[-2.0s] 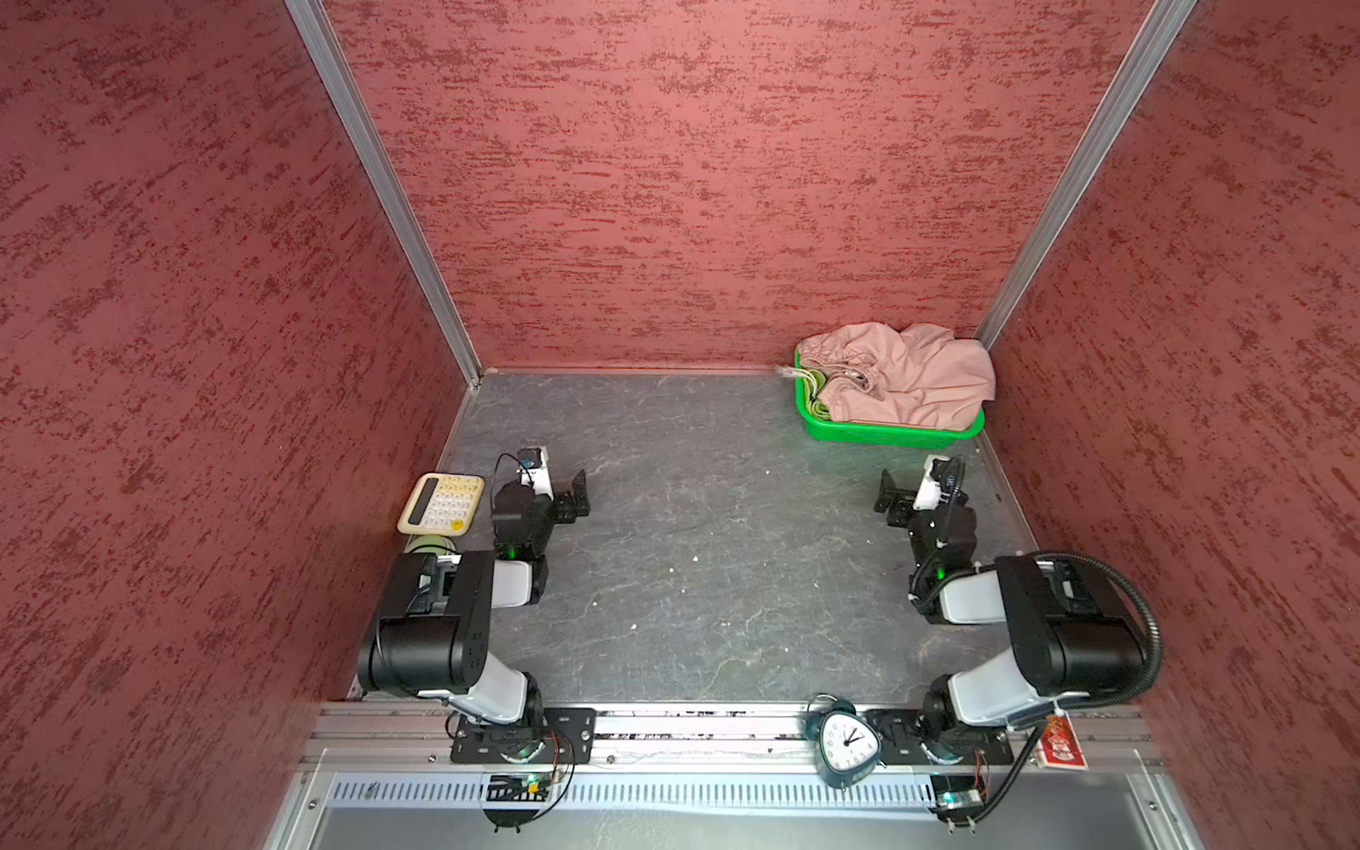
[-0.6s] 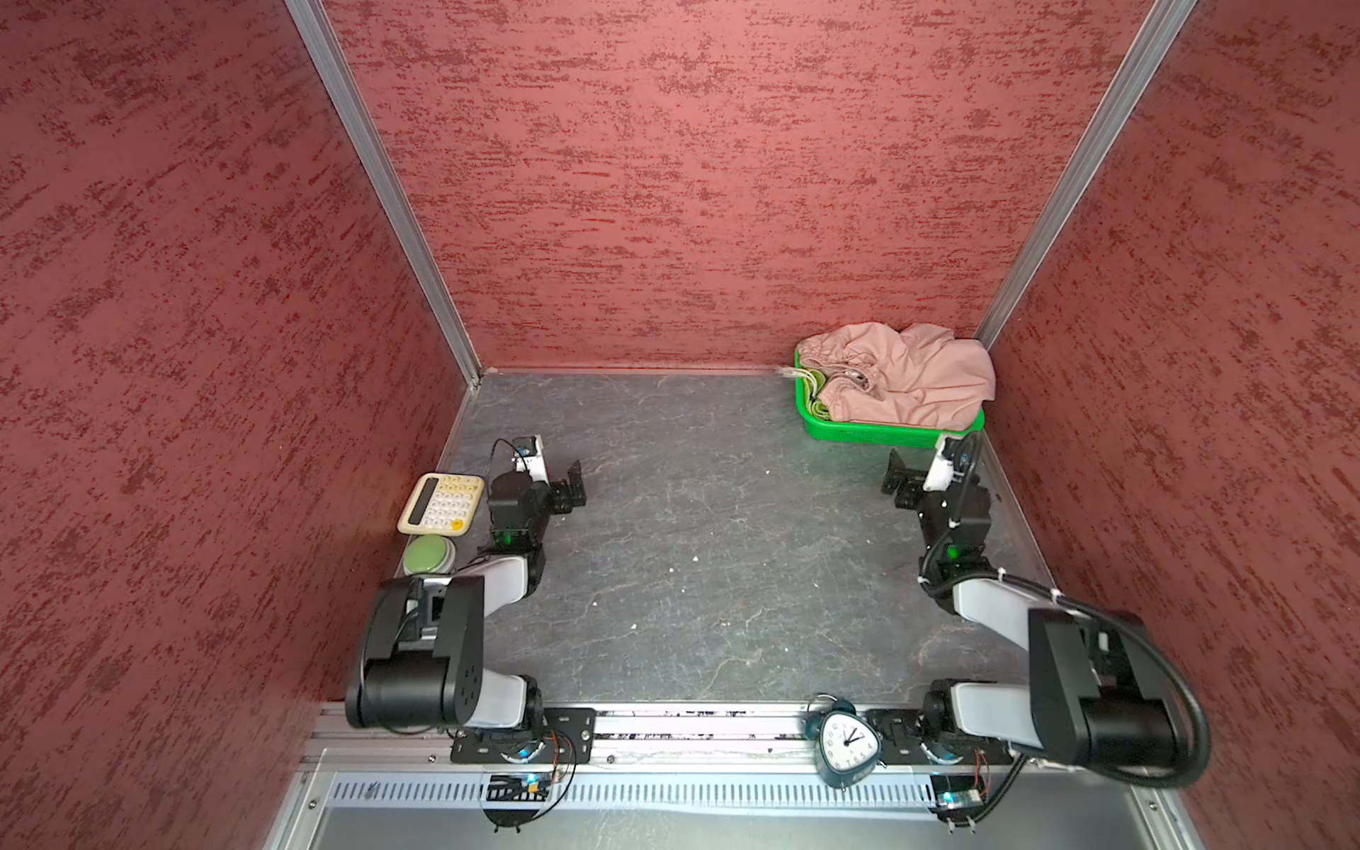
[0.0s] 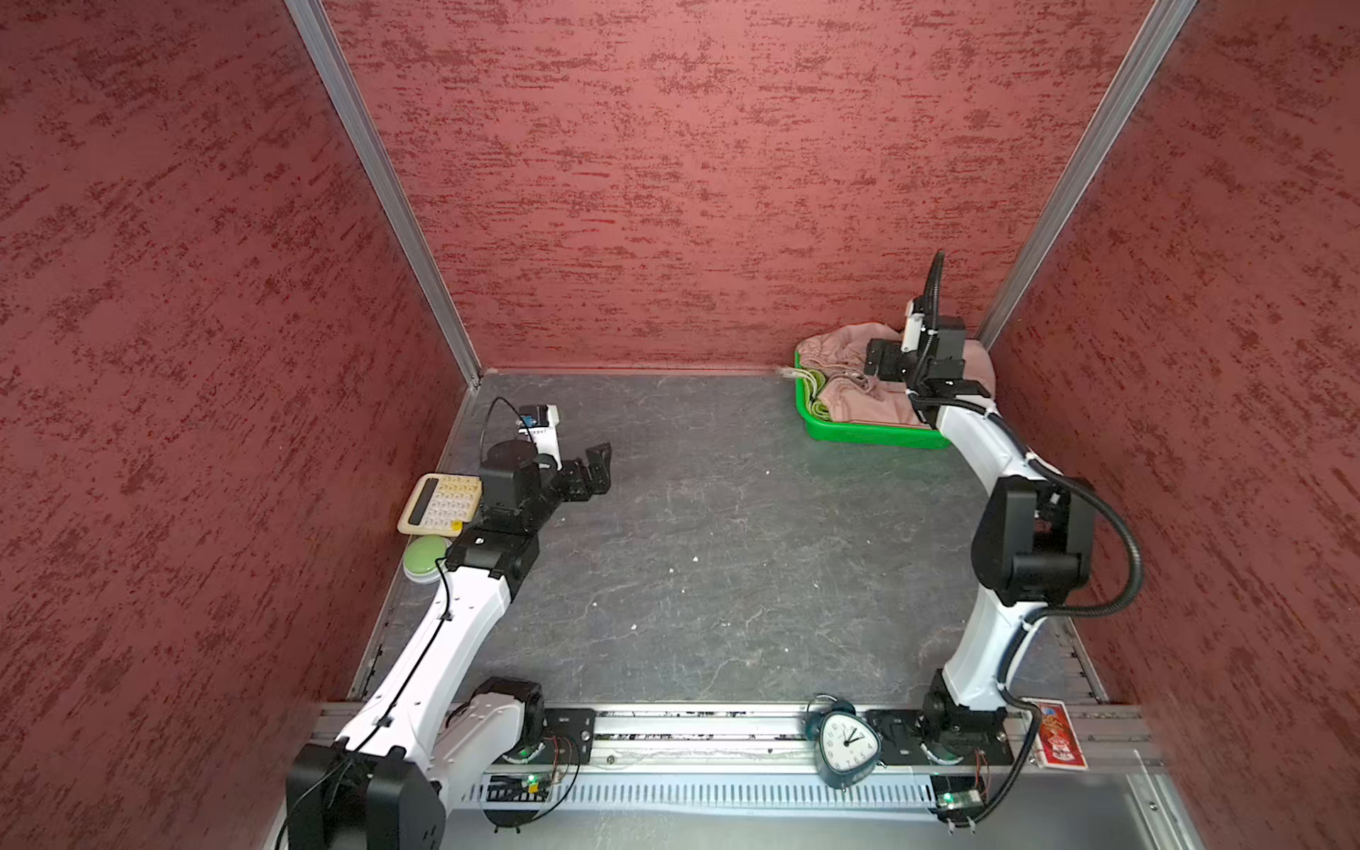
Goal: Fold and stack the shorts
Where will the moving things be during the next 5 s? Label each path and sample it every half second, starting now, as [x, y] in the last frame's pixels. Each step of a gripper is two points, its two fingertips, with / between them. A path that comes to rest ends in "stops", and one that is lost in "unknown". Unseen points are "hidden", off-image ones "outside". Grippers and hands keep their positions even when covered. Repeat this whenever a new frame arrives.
pink shorts: [899, 376] [899, 376] [890, 370] [855, 345] [790, 365] [731, 431] [722, 489] [714, 499] [708, 501] stops
robot's left gripper: [557, 450]/[609, 447] [559, 468]/[610, 463] [559, 472]/[611, 467] [573, 475]/[623, 471] [573, 461]/[623, 459] [566, 450]/[619, 451] [626, 477]/[674, 486] [689, 481]/[730, 507] [727, 467]/[759, 500] [719, 471]/[721, 472] [670, 447]/[679, 452]
robot's right gripper: [870, 346]/[918, 349] [841, 376]/[881, 377] [863, 357]/[865, 357] [862, 261]/[864, 261] [809, 216]/[811, 215] [717, 356]/[718, 355] [734, 418]/[762, 411] [791, 486]/[828, 478] [800, 480]/[838, 475] [772, 492]/[804, 485] [738, 476]/[768, 468]

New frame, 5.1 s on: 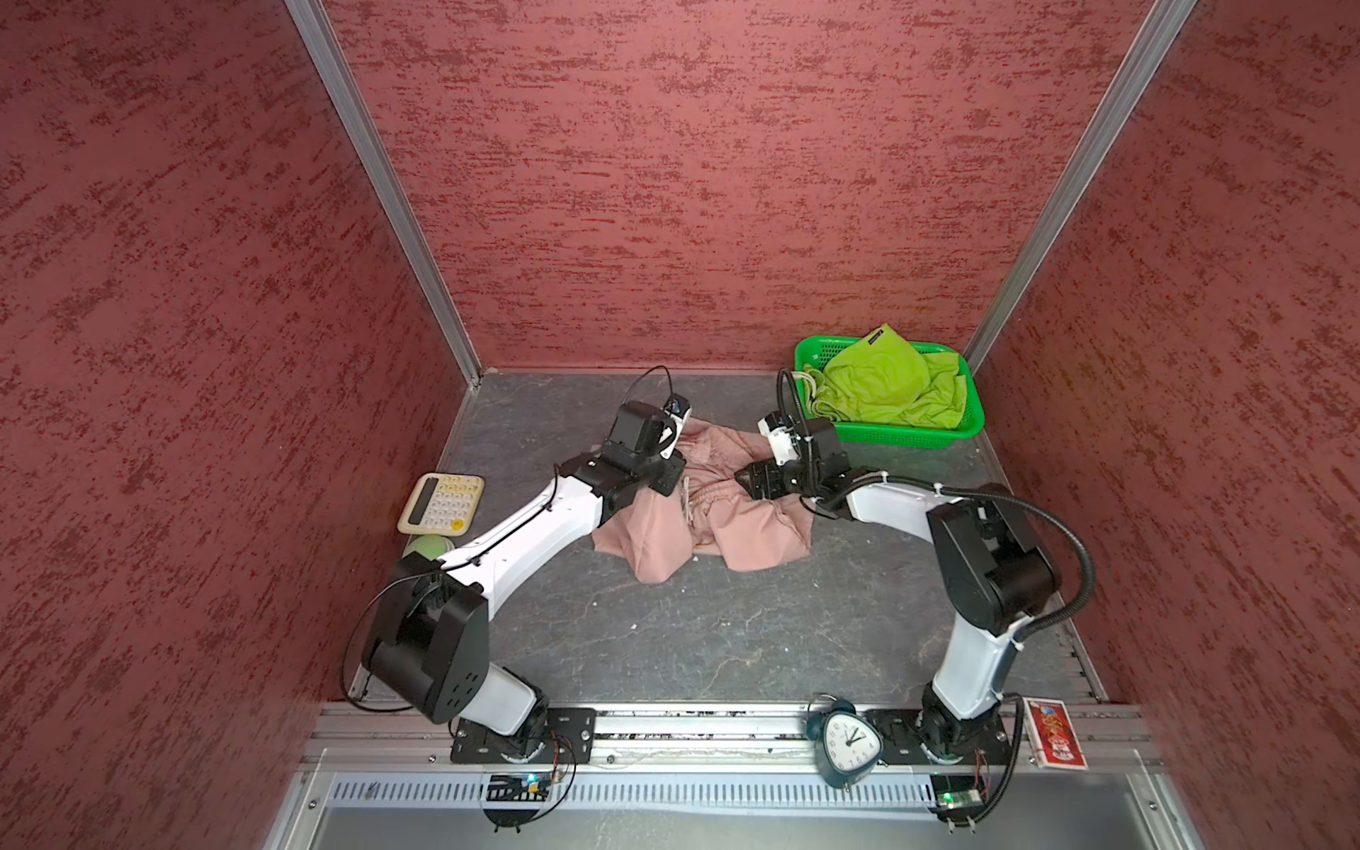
pink shorts: [701, 501] [701, 502] [701, 506] [703, 506] [705, 502] [697, 504] [697, 504] [696, 506] [694, 505] [693, 492] [695, 462]
robot's left gripper: [665, 450]/[676, 456] [623, 447]/[669, 466] [679, 441]/[714, 480] [683, 460]/[693, 474] [649, 434]/[651, 435] [629, 461]/[662, 476] [645, 447]/[687, 476] [654, 439]/[684, 472] [657, 450]/[664, 458] [652, 455]/[667, 470] [642, 424]/[643, 425]
robot's right gripper: [736, 475]/[765, 467] [744, 468]/[745, 468] [746, 450]/[748, 450] [749, 452]/[750, 452] [784, 489]/[805, 488] [747, 487]/[775, 478] [739, 488]/[754, 482] [743, 478]/[744, 478] [743, 471]/[744, 470] [744, 459]/[745, 459] [755, 431]/[756, 431]

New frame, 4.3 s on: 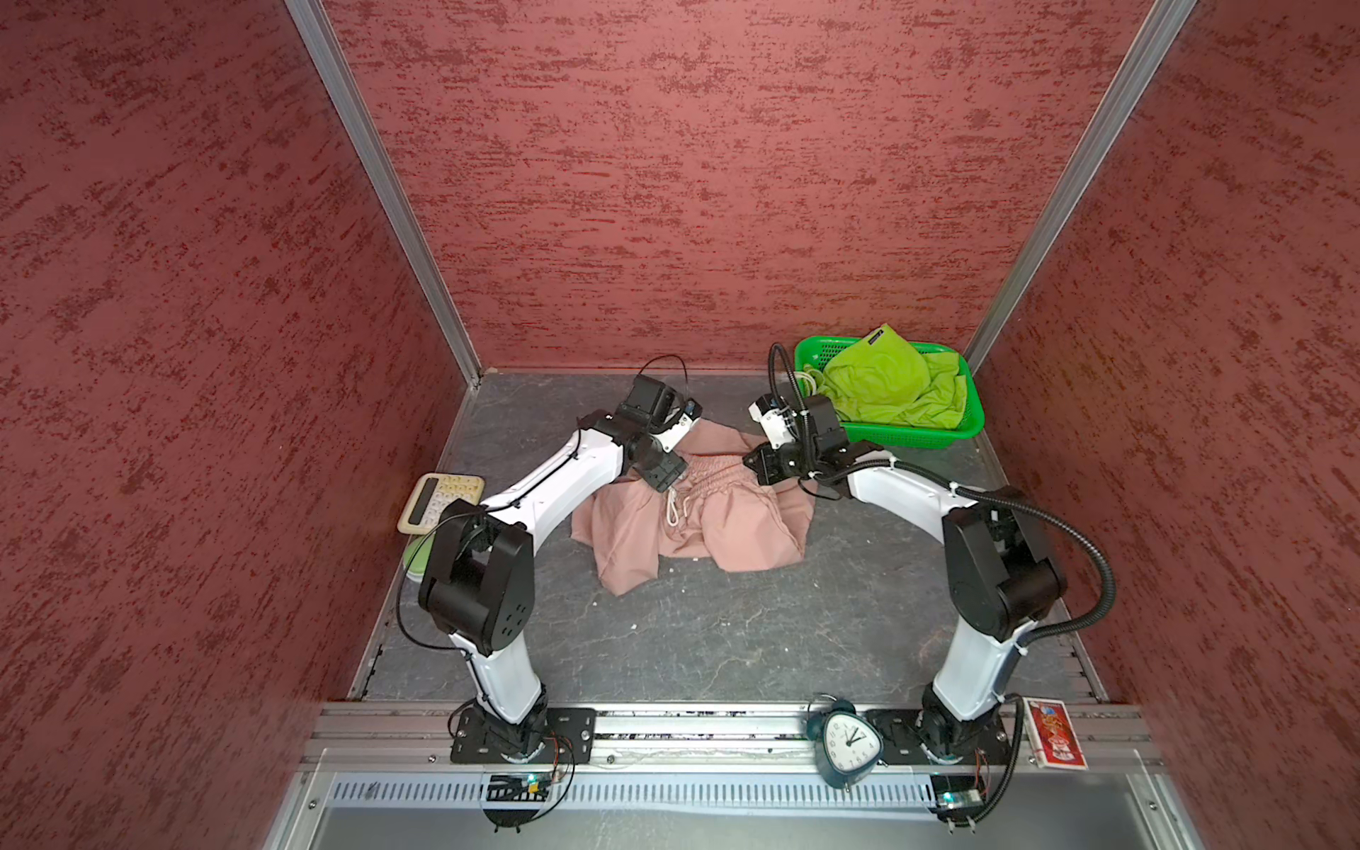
pink shorts: [693, 504] [694, 474] [696, 445] [700, 451] [707, 510] [710, 527] [711, 516] [710, 508] [693, 510] [680, 508] [680, 508]
robot's left gripper: [647, 447]/[674, 473] [650, 457]/[651, 458] [626, 370]/[628, 371] [572, 361]/[574, 362] [577, 398]/[589, 400] [559, 399]/[599, 400] [645, 378]/[679, 389] [637, 422]/[673, 421] [583, 470]/[618, 452] [566, 475]/[603, 453] [571, 457]/[609, 438]
robot's right gripper: [744, 460]/[745, 460] [747, 454]/[748, 454] [795, 366]/[796, 366] [866, 325]/[868, 324] [763, 363]/[764, 363] [736, 372]/[742, 370] [740, 382]/[770, 374] [750, 470]/[782, 465] [741, 483]/[772, 486] [703, 416]/[731, 418] [728, 530]/[755, 524]

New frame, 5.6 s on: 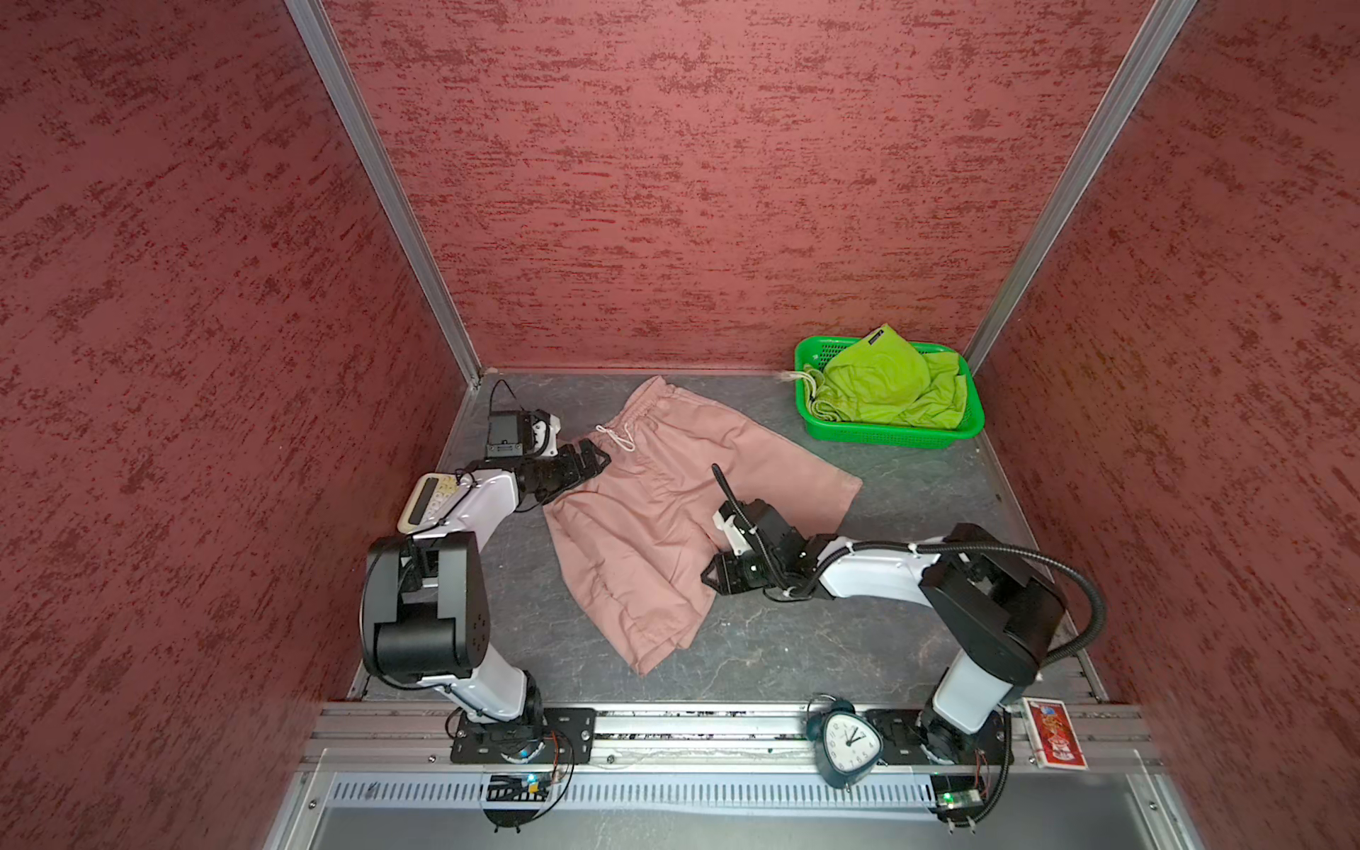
pink shorts: [680, 508] [695, 506] [698, 520] [674, 515] [660, 512] [657, 512] [657, 512] [653, 512] [641, 512] stops
robot's left gripper: [573, 480]/[609, 459] [584, 471]/[619, 453] [672, 422]/[707, 426] [627, 442]/[662, 432] [598, 428]/[631, 413] [596, 412]/[630, 396] [591, 436]/[626, 419] [649, 439]/[683, 431] [600, 449]/[633, 432] [586, 416]/[625, 399] [557, 464]/[600, 444]
robot's right gripper: [701, 579]/[717, 576] [753, 546]/[757, 546] [761, 576]/[794, 576] [775, 600]/[805, 606] [727, 577]/[752, 580] [702, 593]/[724, 591] [720, 596]/[725, 595] [762, 560]/[790, 564] [761, 503]/[789, 509] [701, 546]/[725, 539] [703, 593]/[732, 585]

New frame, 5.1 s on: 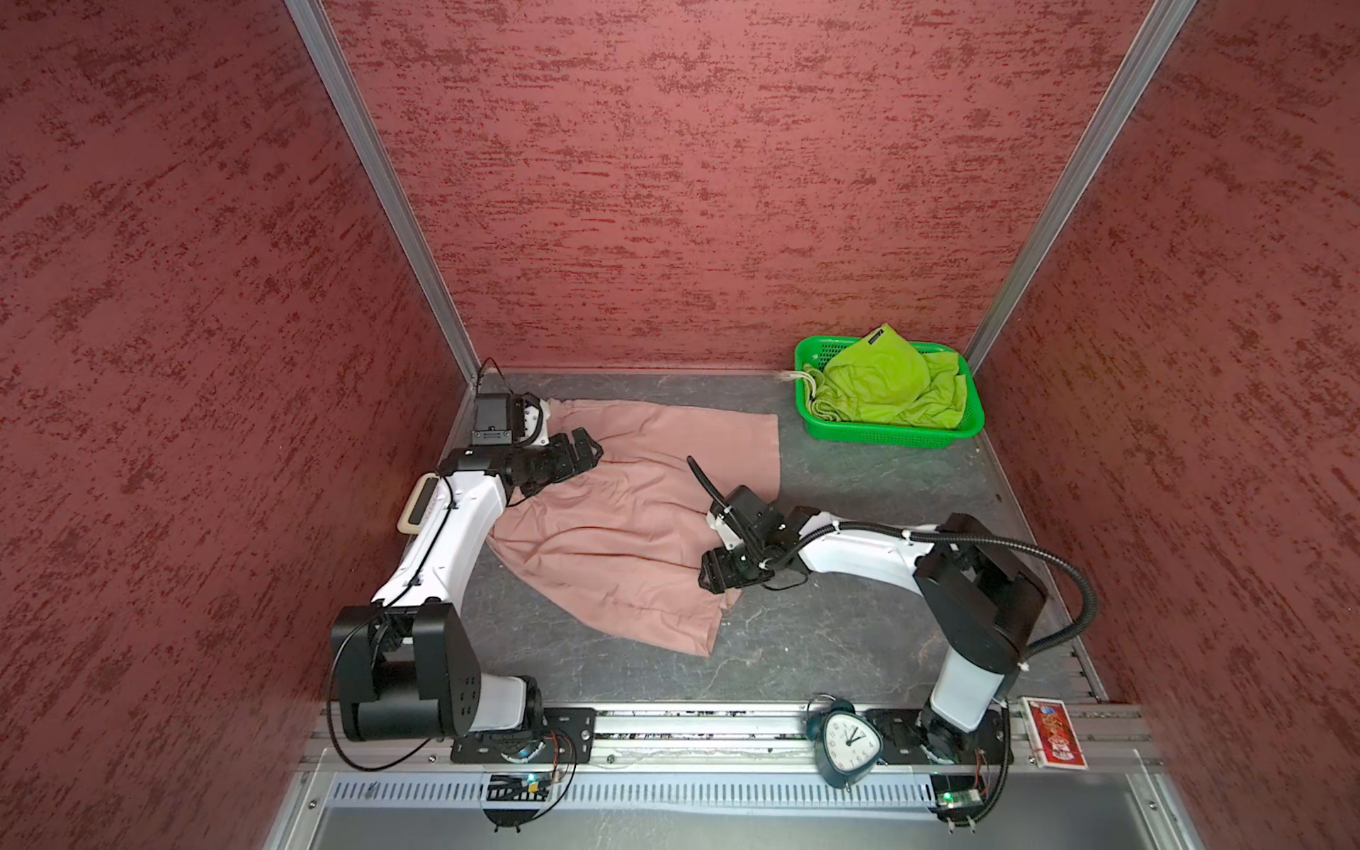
pink shorts: [633, 512] [646, 497] [652, 491] [657, 484] stops
robot's left gripper: [558, 471]/[601, 451] [568, 489]/[610, 469] [565, 520]/[608, 498] [531, 536]/[575, 507] [531, 541]/[571, 509] [537, 539]/[575, 507] [539, 538]/[577, 506] [538, 537]/[576, 505] [538, 537]/[576, 506] [527, 540]/[565, 506] [523, 551]/[559, 515]
robot's right gripper: [700, 586]/[729, 578] [743, 523]/[752, 522] [761, 510]/[788, 508] [760, 551]/[774, 550] [778, 583]/[791, 584] [765, 550]/[798, 554] [771, 526]/[778, 526] [784, 597]/[811, 602] [781, 520]/[811, 526] [770, 498]/[771, 498] [766, 466]/[792, 467]

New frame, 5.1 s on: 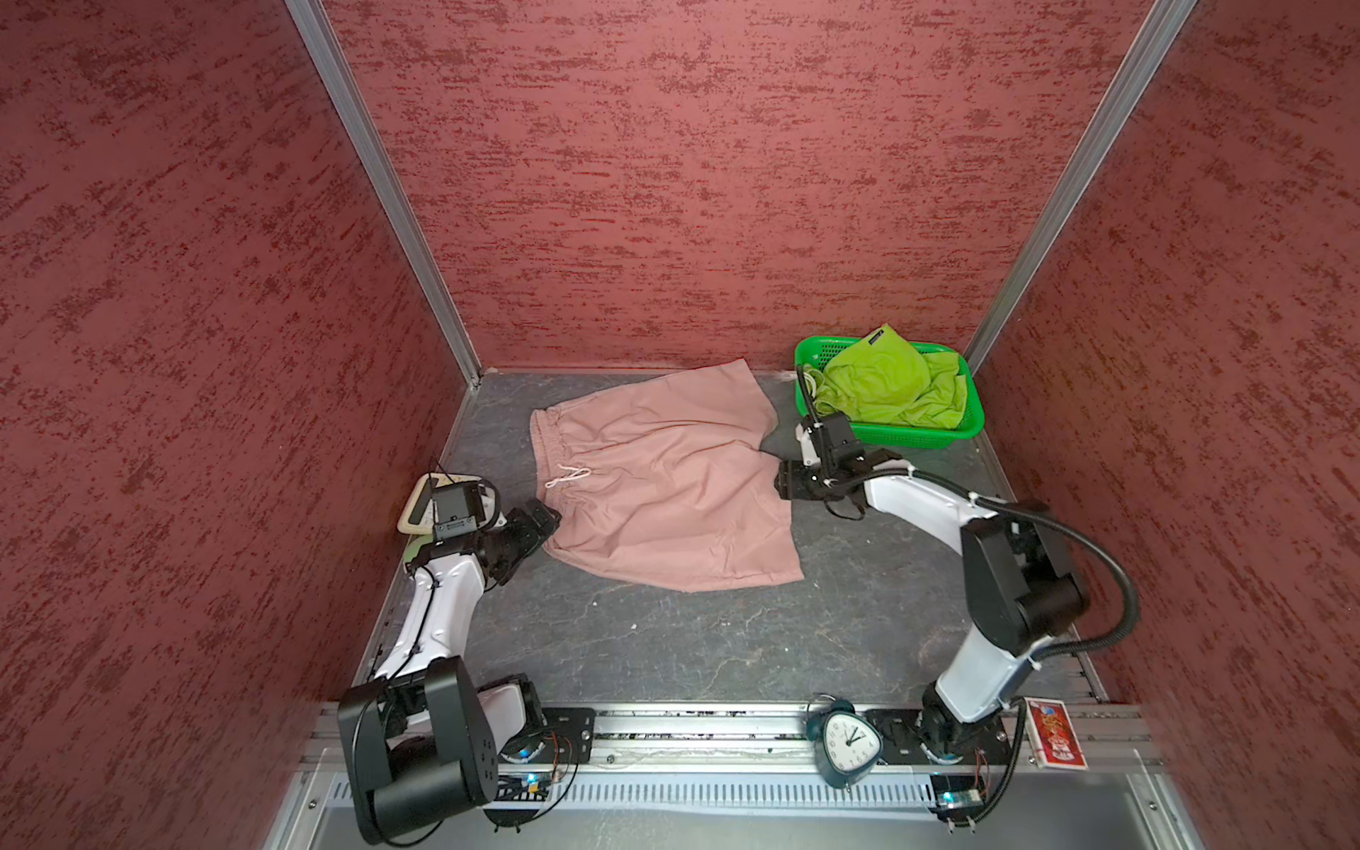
pink shorts: [665, 480] [665, 480] [667, 479] [668, 477] [669, 475] [667, 467] [667, 487] [669, 478] [712, 487] [700, 499] [688, 512]
robot's left gripper: [525, 553]/[559, 516] [529, 556]/[556, 517] [528, 546]/[548, 511] [529, 540]/[548, 507] [543, 532]/[544, 531] [528, 504]/[529, 502] [537, 530]/[538, 529] [541, 531]/[543, 530] [565, 543]/[566, 541] [571, 573]/[572, 571] [554, 569]/[554, 567]
robot's right gripper: [777, 483]/[808, 484] [797, 559]/[827, 574] [781, 575]/[807, 597] [788, 570]/[789, 570] [799, 553]/[800, 554] [825, 511]/[826, 511] [851, 479]/[852, 479] [825, 412]/[827, 412] [901, 426]/[902, 426] [823, 421]/[824, 421] [775, 390]/[776, 390]

